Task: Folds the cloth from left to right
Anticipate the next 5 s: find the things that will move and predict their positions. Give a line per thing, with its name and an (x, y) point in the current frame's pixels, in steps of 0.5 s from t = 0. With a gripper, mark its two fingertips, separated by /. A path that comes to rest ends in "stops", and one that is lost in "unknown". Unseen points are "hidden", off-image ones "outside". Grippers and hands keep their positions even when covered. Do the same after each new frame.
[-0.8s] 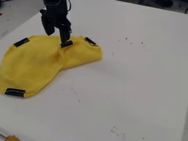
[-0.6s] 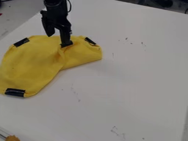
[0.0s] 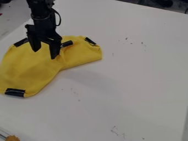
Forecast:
yellow cloth with black tape: (43, 61) (42, 61) (41, 62) (40, 63) (40, 64) (40, 64) (40, 64) (40, 64) (42, 61) (43, 61) (45, 59)
black robot gripper: (36, 52)/(53, 59) (21, 75)/(41, 79) (10, 87)/(32, 91) (2, 86)/(27, 90) (2, 91)/(27, 95) (8, 99)/(32, 102) (14, 108)/(37, 109) (16, 106)/(36, 106) (25, 95)/(35, 95) (31, 95)/(36, 96) (32, 77)/(36, 78)

